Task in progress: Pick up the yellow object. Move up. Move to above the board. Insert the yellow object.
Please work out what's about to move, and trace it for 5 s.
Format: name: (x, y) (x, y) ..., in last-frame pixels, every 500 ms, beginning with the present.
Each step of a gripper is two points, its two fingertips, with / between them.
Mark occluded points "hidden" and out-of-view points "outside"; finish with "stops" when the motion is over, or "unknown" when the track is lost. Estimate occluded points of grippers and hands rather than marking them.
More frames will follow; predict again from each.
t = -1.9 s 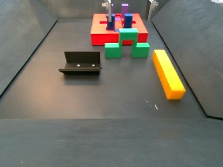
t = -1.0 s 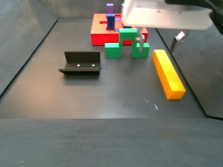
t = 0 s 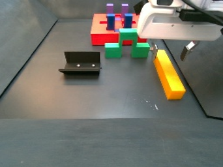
yellow rectangular bar: (168, 74) (168, 74) (168, 74) (168, 74) (168, 74) (169, 74) (170, 75) (170, 75) (169, 74) (179, 52) (205, 12)
gripper: (153, 58)/(180, 59) (155, 63)/(182, 64) (155, 67)/(181, 68) (155, 70)/(181, 70) (155, 71)/(180, 71) (162, 72)/(173, 72) (162, 73)/(173, 73) (160, 73)/(171, 74) (160, 73)/(171, 73) (164, 56)/(177, 56) (184, 2)/(202, 3)

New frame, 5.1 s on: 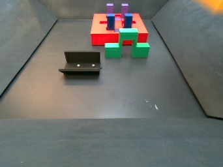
yellow rectangular bar: (210, 3) hidden hidden hidden hidden hidden (125, 1) (123, 4) (121, 6) (120, 9) (119, 10)
gripper: outside outside outside outside outside outside outside outside/(122, 0) (114, 3)/(123, 3) (115, 7)/(123, 7) (112, 8)/(120, 8)

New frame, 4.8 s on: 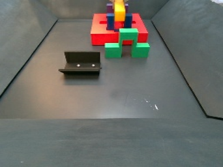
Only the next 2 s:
yellow rectangular bar: (119, 9) (118, 11) (118, 14) (118, 17) (118, 20)
gripper: (113, 7)/(122, 8) (112, 9)/(120, 9) (114, 13)/(122, 13) (114, 17)/(121, 17) (113, 21)/(121, 21)

